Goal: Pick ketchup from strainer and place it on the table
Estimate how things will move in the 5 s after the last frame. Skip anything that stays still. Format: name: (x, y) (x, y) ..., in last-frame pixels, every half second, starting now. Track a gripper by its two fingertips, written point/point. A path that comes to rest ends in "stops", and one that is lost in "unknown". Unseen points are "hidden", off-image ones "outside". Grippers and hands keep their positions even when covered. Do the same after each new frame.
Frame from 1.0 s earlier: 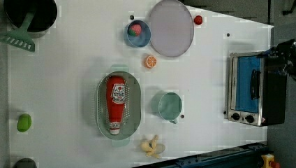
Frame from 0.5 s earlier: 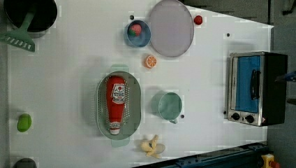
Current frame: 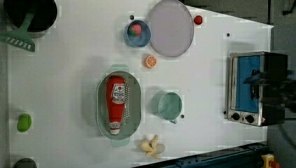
red ketchup bottle: (116, 102) (116, 102) (116, 102) (116, 102) (116, 102) (117, 100) (118, 99) (126, 97) (151, 85) (189, 67) (232, 57)
black robot gripper: (243, 83)/(245, 80) (177, 99)/(179, 96) (144, 112)/(143, 108) (120, 117)/(117, 115) (115, 112)/(109, 111) (118, 107)/(108, 106) (124, 103)/(110, 102) (132, 100)/(117, 99) (155, 88)/(139, 86) (194, 69)/(177, 68) (237, 59)/(222, 57)

